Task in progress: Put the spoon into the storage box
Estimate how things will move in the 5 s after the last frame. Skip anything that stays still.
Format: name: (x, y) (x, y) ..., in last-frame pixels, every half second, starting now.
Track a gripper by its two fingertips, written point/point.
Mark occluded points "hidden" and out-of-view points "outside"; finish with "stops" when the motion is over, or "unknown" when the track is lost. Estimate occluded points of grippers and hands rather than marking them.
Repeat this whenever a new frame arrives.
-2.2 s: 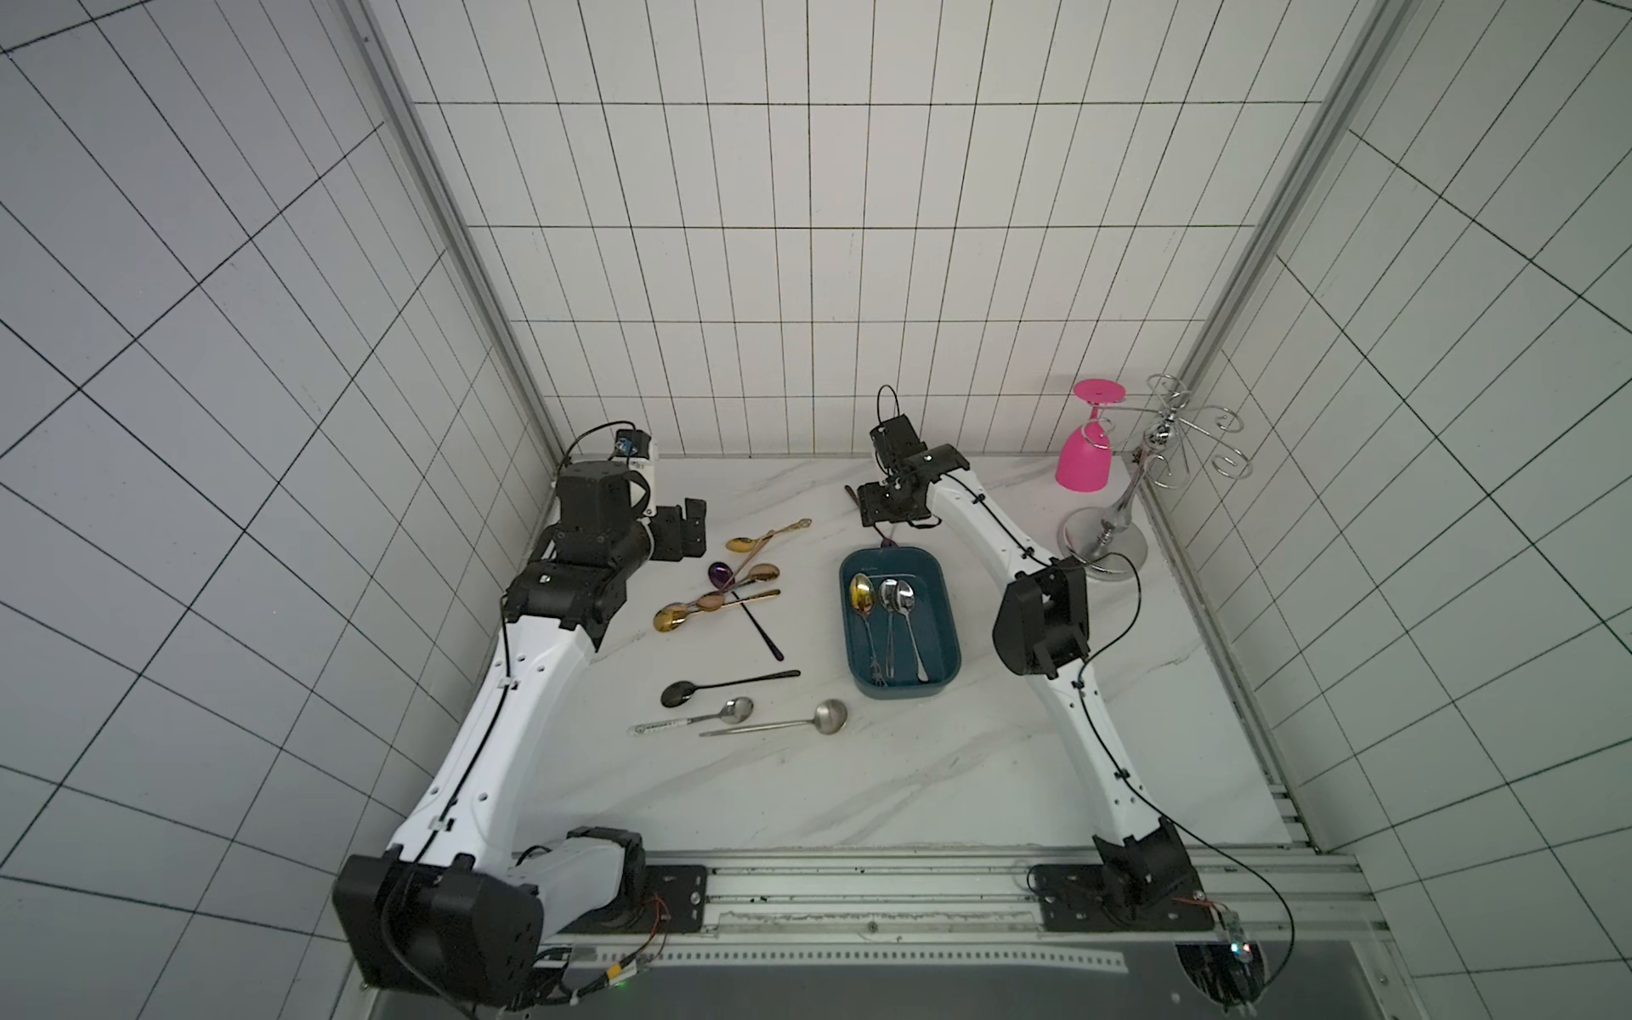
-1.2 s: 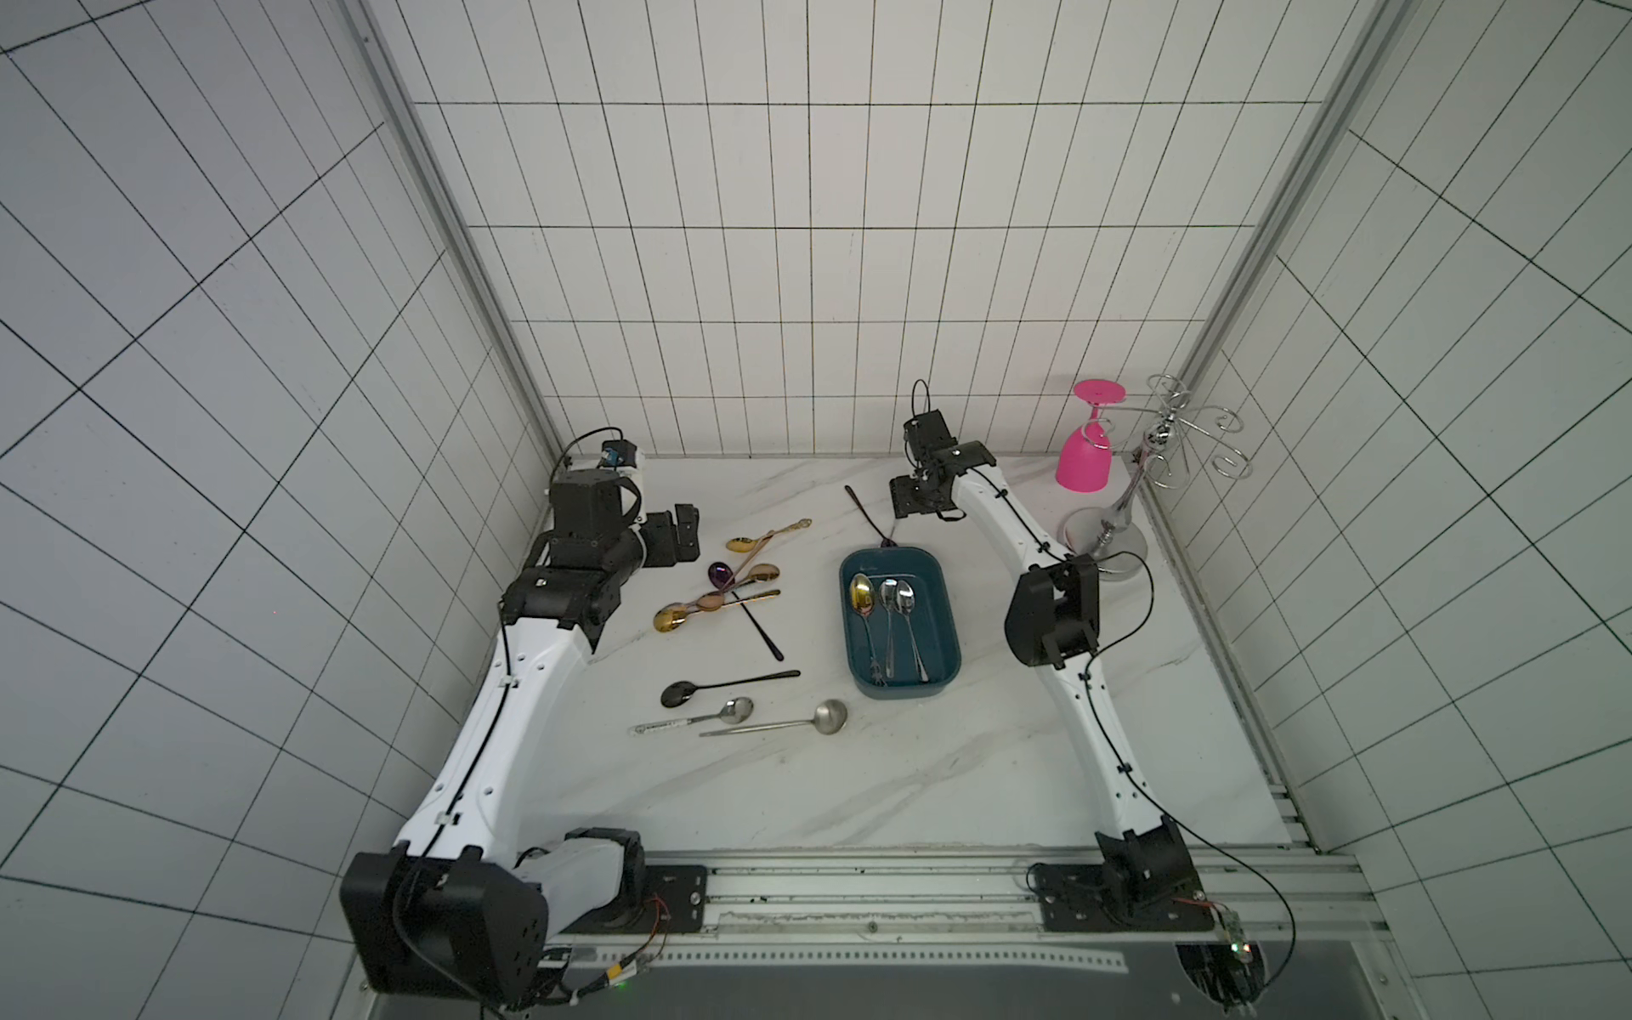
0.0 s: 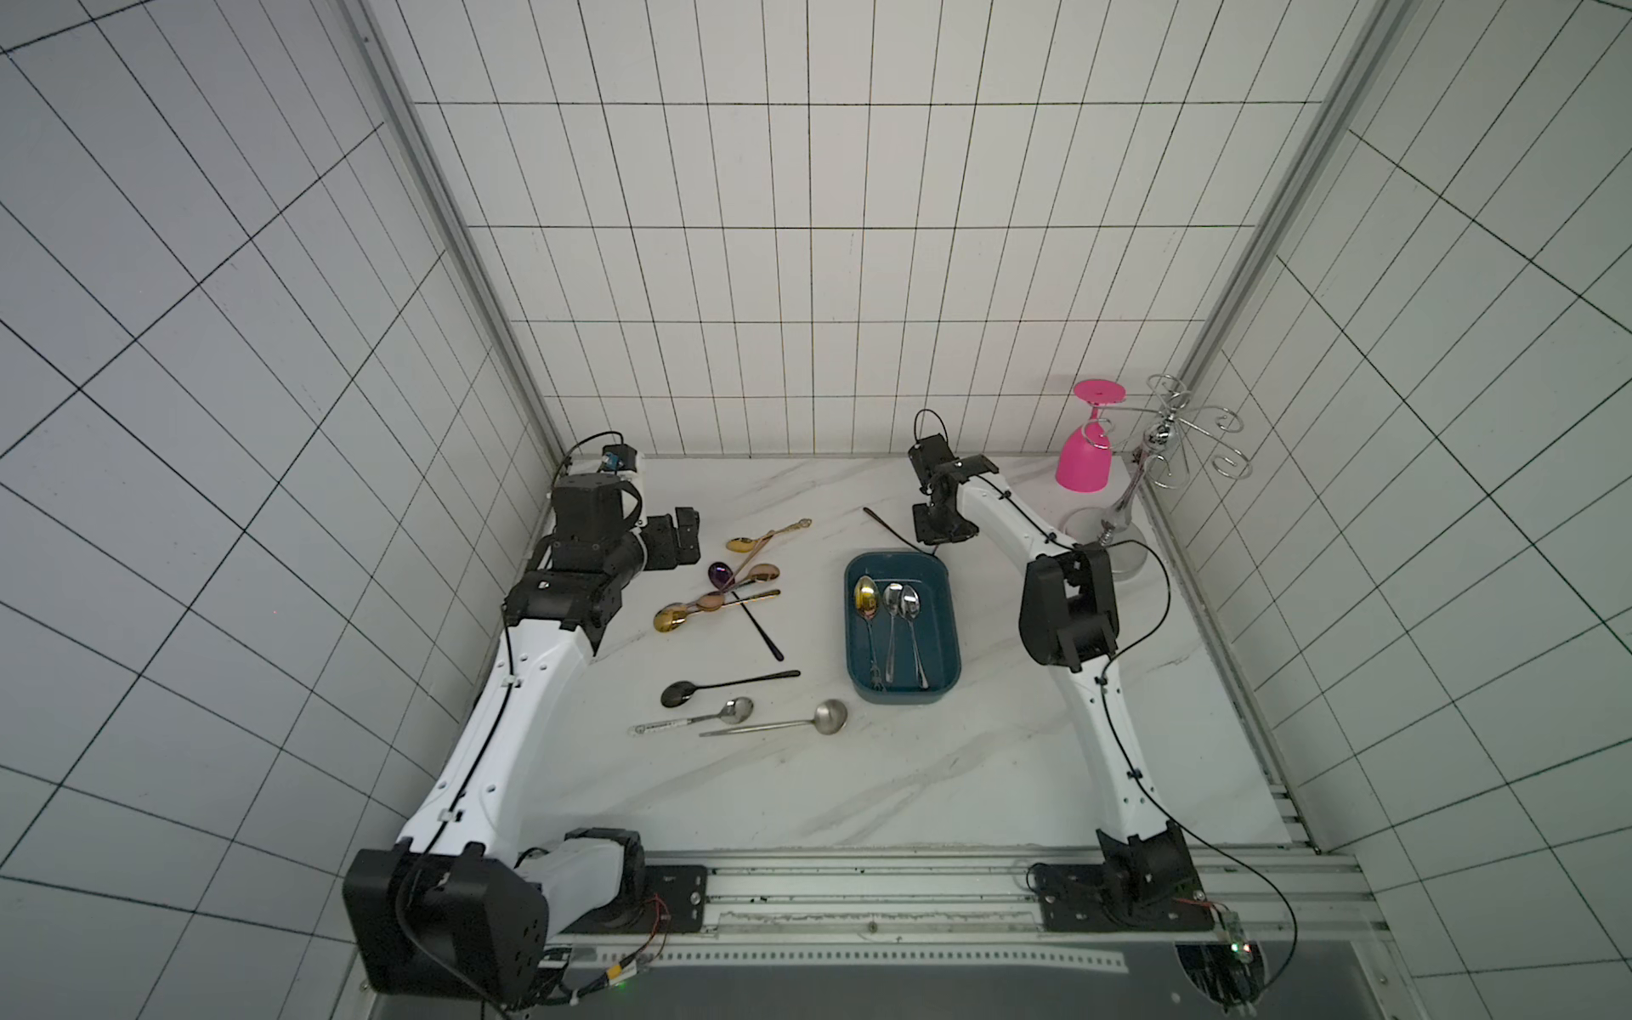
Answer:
purple spoon: (900, 535) (931, 563) (943, 574) (943, 574) (943, 574) (943, 574) (943, 574) (942, 575) (941, 576) (941, 576) hidden
silver spoon: hidden (966, 586) (966, 586) (966, 586) (966, 586) (967, 581) (970, 568) (978, 537) (957, 535) (916, 561) (878, 581)
robot's left gripper: (627, 522)/(694, 517) (628, 524)/(695, 518) (628, 525)/(694, 519) (629, 527)/(694, 520) (629, 526)/(694, 519) (630, 527)/(695, 520) (630, 527)/(695, 520) (629, 527)/(694, 520) (627, 527)/(692, 520) (634, 528)/(698, 523) (739, 508)/(788, 524)
robot's right gripper: (941, 539)/(952, 538) (974, 564)/(988, 563) (967, 556)/(996, 559) (969, 551)/(998, 567) (971, 558)/(993, 574) (978, 565)/(982, 568) (979, 553)/(981, 554) (989, 494)/(991, 495) (967, 505)/(969, 506) (909, 562)/(910, 562) (877, 589)/(878, 588)

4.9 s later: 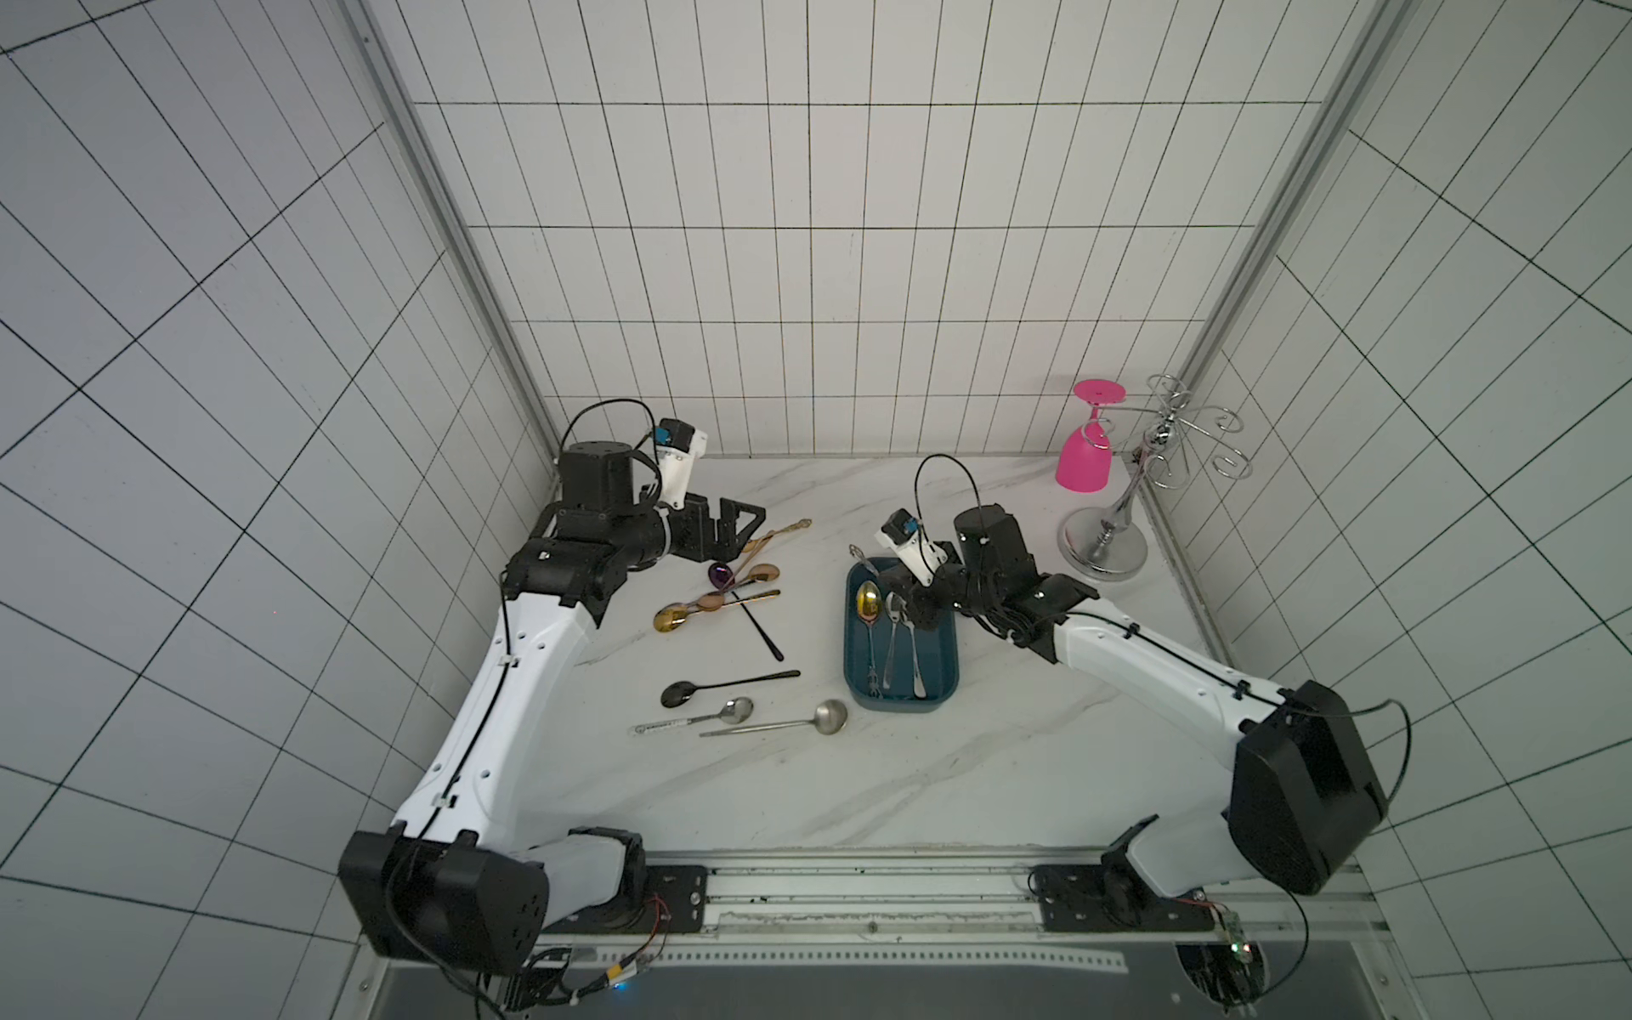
silver spoon: (877, 576) (880, 602) (898, 592) (897, 583) (892, 578) (877, 574) (877, 599) (882, 620) (887, 620) (900, 630) (903, 640)
robot's left gripper: (708, 501)/(762, 513) (802, 557)/(836, 569) (832, 600)/(859, 610) (854, 621)/(863, 621) (858, 621)/(859, 621) (855, 619)/(856, 618) (871, 635)/(872, 635) (877, 656)/(878, 655) (888, 642)/(890, 641) (893, 656)/(924, 638) (861, 580)/(912, 572)
robot's right gripper: (880, 579)/(881, 578) (881, 601)/(881, 599) (870, 605)/(869, 604) (866, 603)/(866, 602) (867, 599)/(866, 598) (918, 629)/(922, 598) (987, 596)/(1042, 555) (1005, 581)/(1064, 569) (1000, 586)/(1058, 577) (1002, 582)/(1054, 577) (987, 545)/(1026, 548)

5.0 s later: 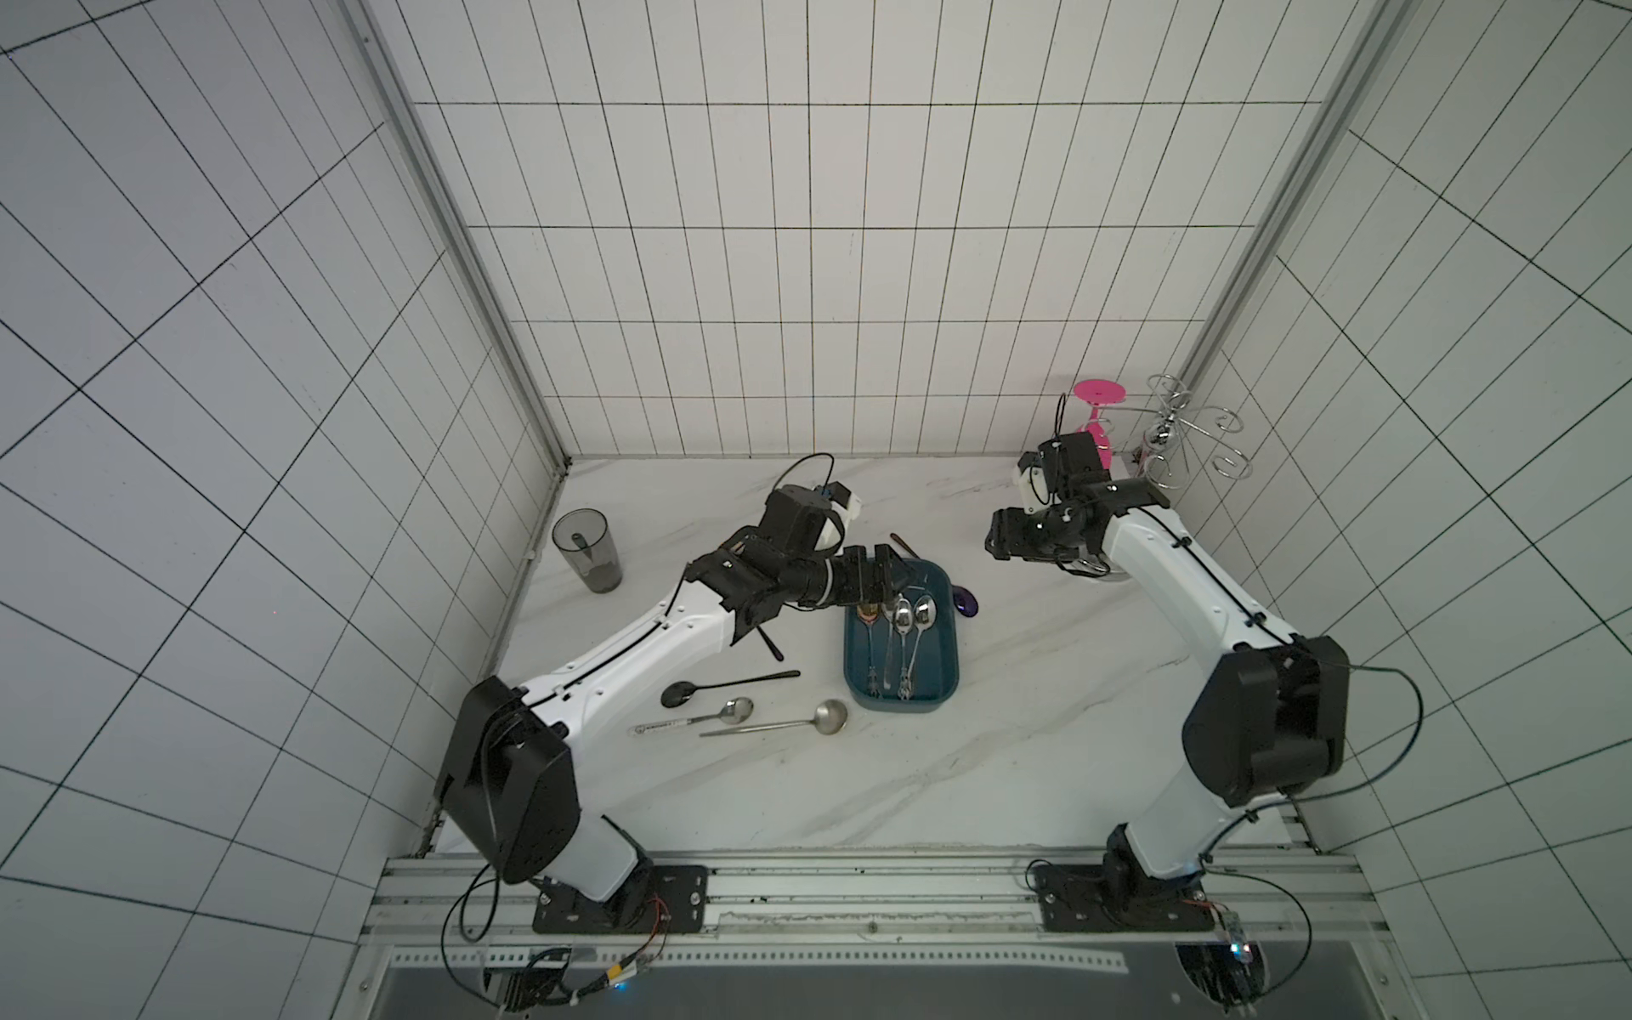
purple spoon: (941, 576) (941, 576) (941, 576) (950, 576) (962, 580) (952, 563) (928, 533) (900, 522) (877, 543) (864, 564) (861, 568)
robot's left gripper: (861, 580)/(912, 573) (737, 529)/(785, 514) (687, 521)/(729, 495) (684, 520)/(725, 493) (681, 519)/(722, 491) (685, 506)/(725, 481) (708, 467)/(746, 449) (807, 452)/(837, 465) (829, 500)/(838, 558) (843, 533)/(843, 570) (838, 536)/(838, 566)
robot's right gripper: (987, 545)/(1026, 548) (953, 566)/(983, 567) (935, 569)/(960, 568) (948, 580)/(971, 575) (961, 583)/(969, 582) (975, 579)/(978, 578) (962, 542)/(965, 542) (902, 547)/(904, 546) (887, 573)/(889, 571) (880, 594)/(881, 592) (881, 596)/(881, 594)

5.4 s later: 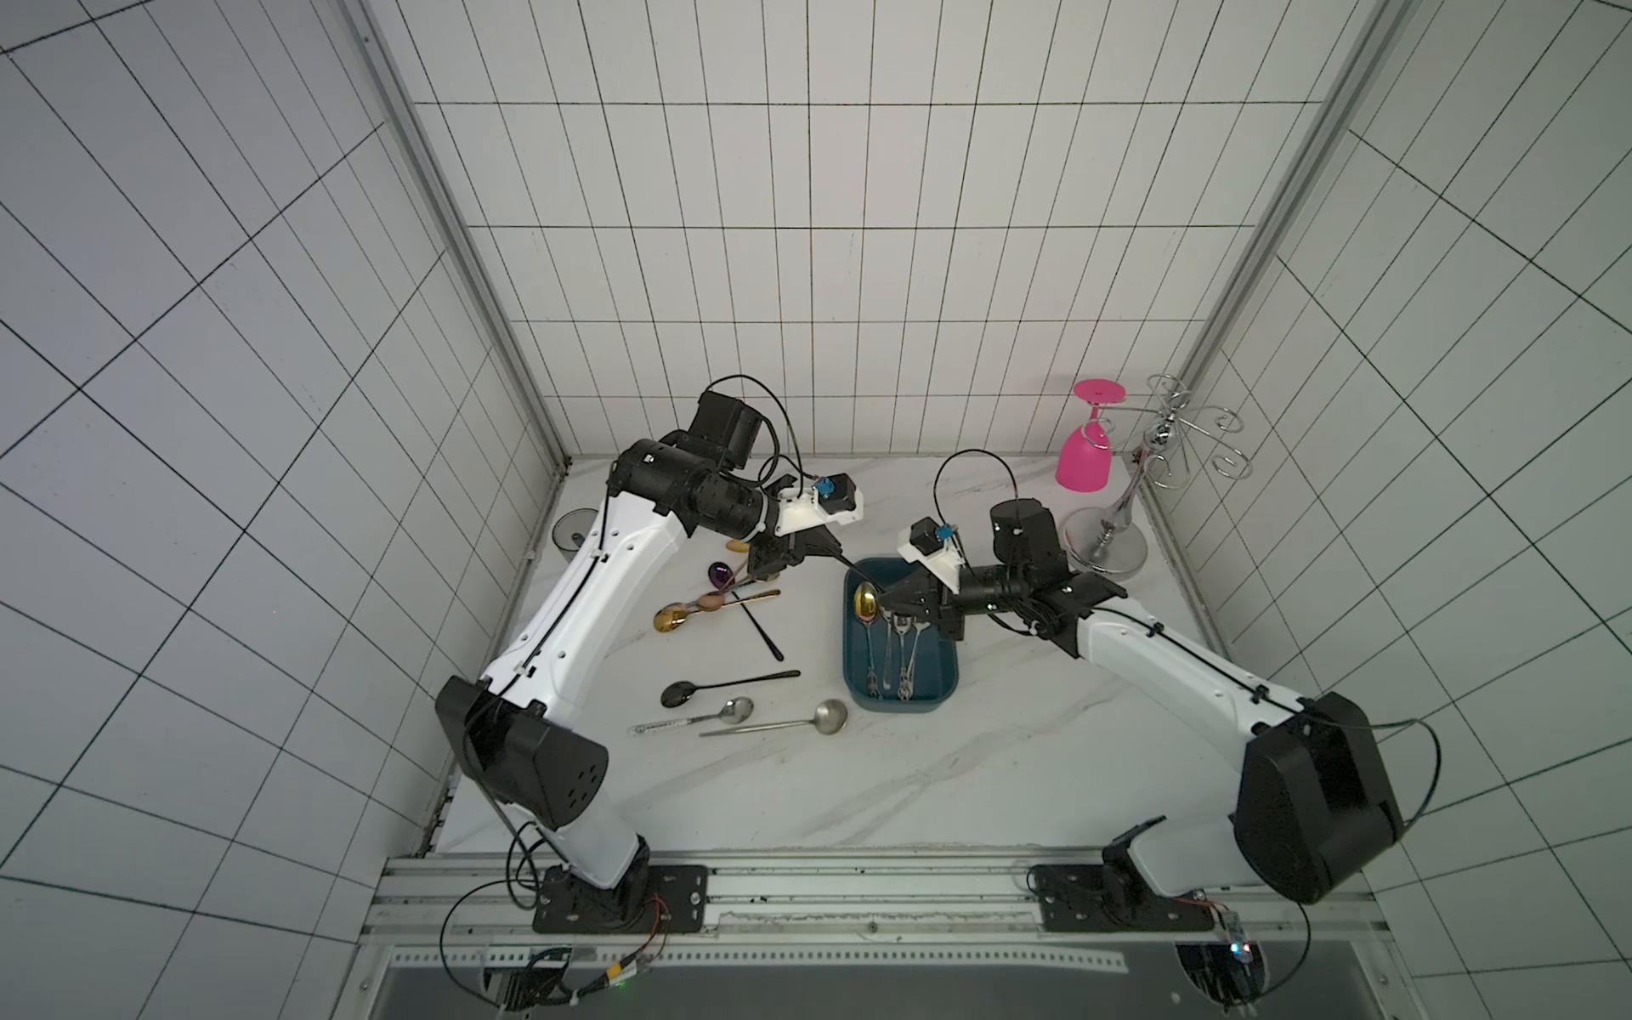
purple spoon: (859, 571) (859, 574) (882, 581) (882, 606) (885, 630) stops
robot's left gripper: (838, 550)/(838, 552) (842, 557)/(842, 558) (888, 554)/(888, 556) (892, 579)/(892, 580) (899, 594)/(901, 602) (904, 586)/(922, 636) (795, 512)/(844, 556) (729, 550)/(773, 600) (693, 663)/(712, 716) (653, 712)/(665, 758) (644, 716)/(652, 751)
robot's right gripper: (880, 598)/(880, 596) (888, 607)/(898, 574) (988, 580)/(1046, 551) (1019, 579)/(1086, 565) (1025, 573)/(1093, 569) (1014, 580)/(1079, 574) (927, 634)/(973, 600) (900, 652)/(940, 611) (956, 611)/(1012, 579) (992, 595)/(1058, 573) (994, 593)/(1060, 572)

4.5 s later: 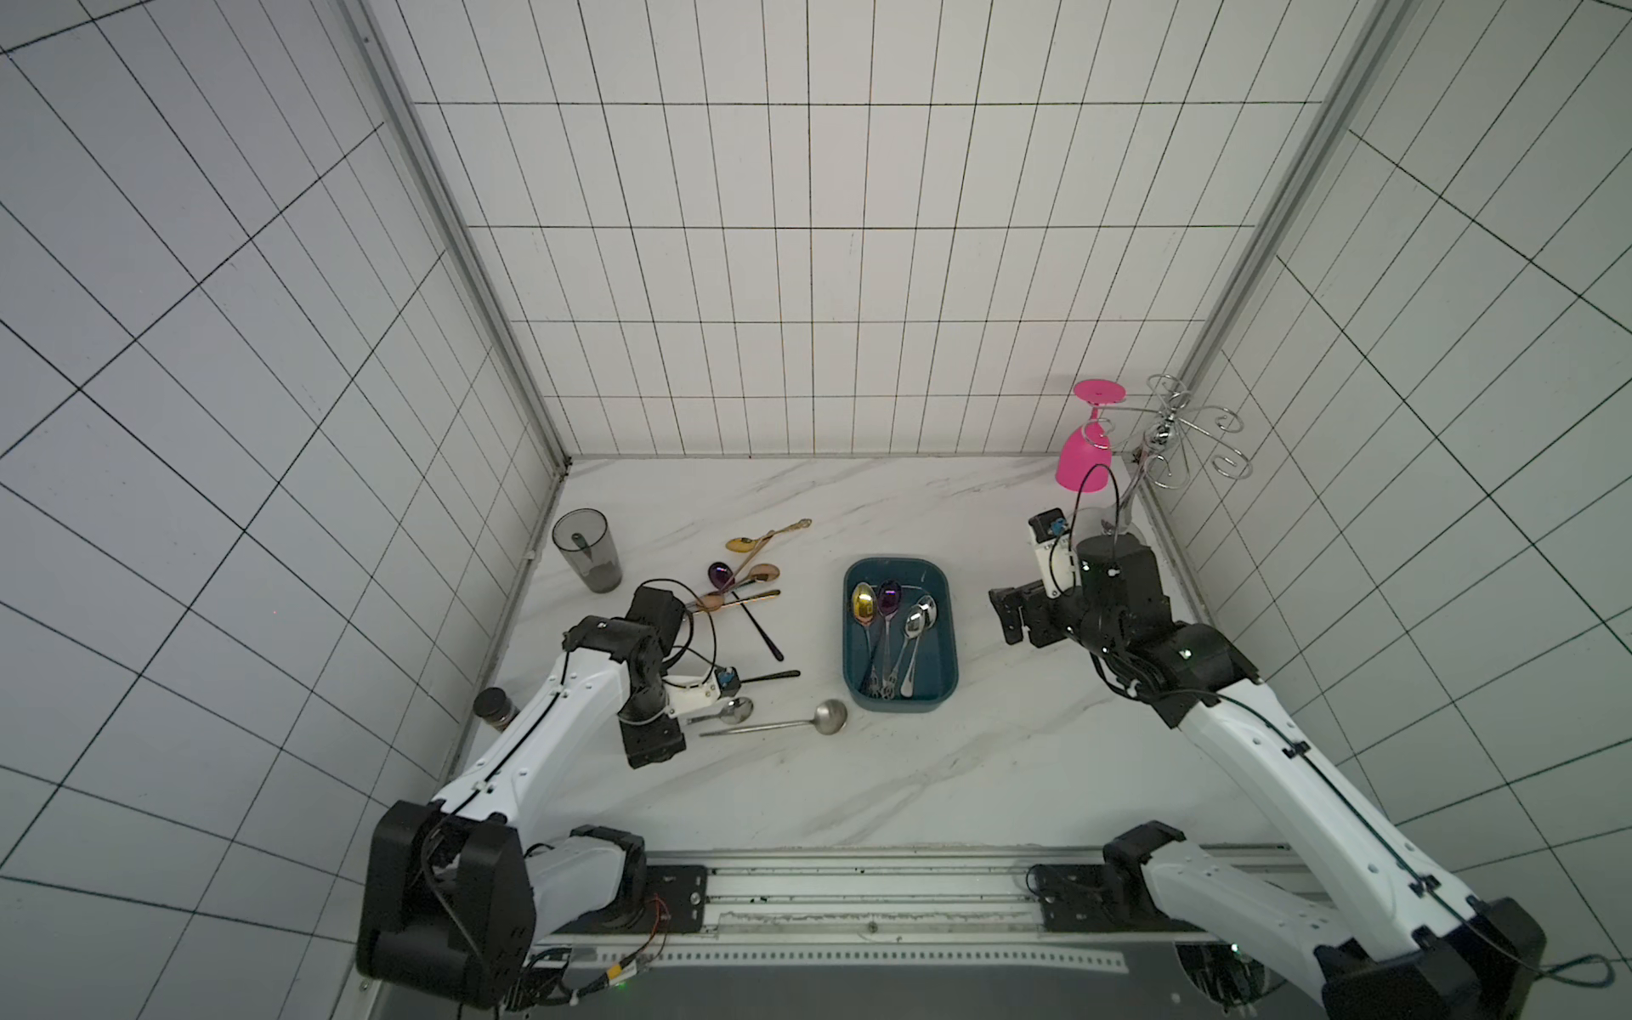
silver spoon: (706, 717) (706, 717) (707, 717) (712, 717) (750, 672) (823, 566) (854, 540) (875, 561) (895, 579) (903, 594) (905, 609)
robot's left gripper: (652, 712)/(663, 758) (644, 715)/(653, 751) (651, 721)/(656, 743) (657, 735)/(659, 743) (689, 712)/(690, 720) (793, 609)/(798, 615) (839, 573)/(845, 575) (856, 584)/(861, 584) (861, 592)/(869, 593) (784, 556)/(816, 561) (738, 536)/(777, 541)
robot's right gripper: (993, 594)/(1058, 572) (995, 592)/(1061, 572) (995, 592)/(1061, 572) (996, 591)/(1063, 571) (997, 590)/(1064, 572) (984, 562)/(1035, 578) (911, 551)/(948, 576) (869, 548)/(891, 562) (866, 561)/(888, 573) (893, 603)/(916, 609) (900, 615)/(918, 616)

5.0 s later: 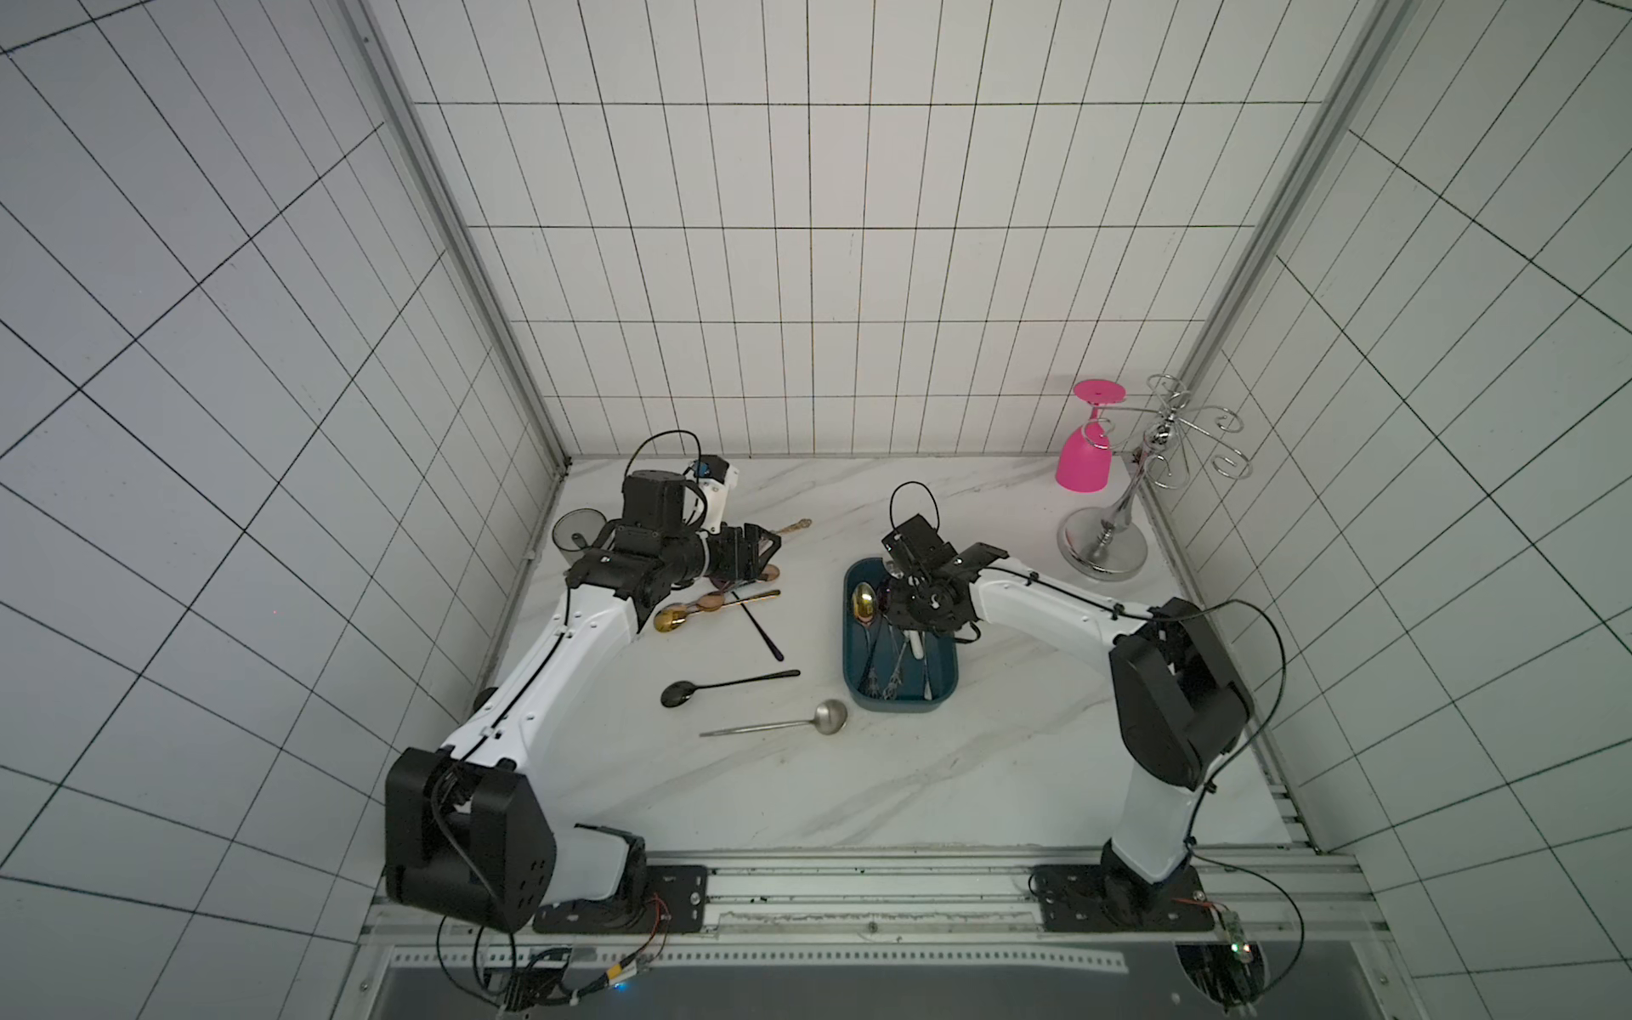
silver spoon: (905, 609) (905, 615) (902, 630) (898, 645) stops
black spoon: (717, 686) (717, 686) (717, 686) (717, 686) (717, 686) (717, 686) (717, 685) (717, 682) (727, 669) (769, 620) (791, 594)
robot's left gripper: (738, 536)/(777, 541) (721, 530)/(762, 532) (717, 532)/(758, 534) (716, 543)/(760, 556) (702, 625)/(731, 663) (690, 662)/(705, 710) (705, 674)/(710, 711) (707, 682)/(707, 694) (710, 674)/(709, 676) (750, 603)/(749, 604) (787, 595)/(786, 596)
robot's right gripper: (900, 615)/(918, 616) (903, 610)/(914, 610) (901, 612)/(908, 612) (899, 654)/(906, 654) (910, 620)/(928, 621) (951, 595)/(986, 597) (1006, 586)/(1066, 587) (1017, 587)/(1078, 589) (990, 587)/(1037, 587) (888, 606)/(920, 600) (849, 619)/(874, 621)

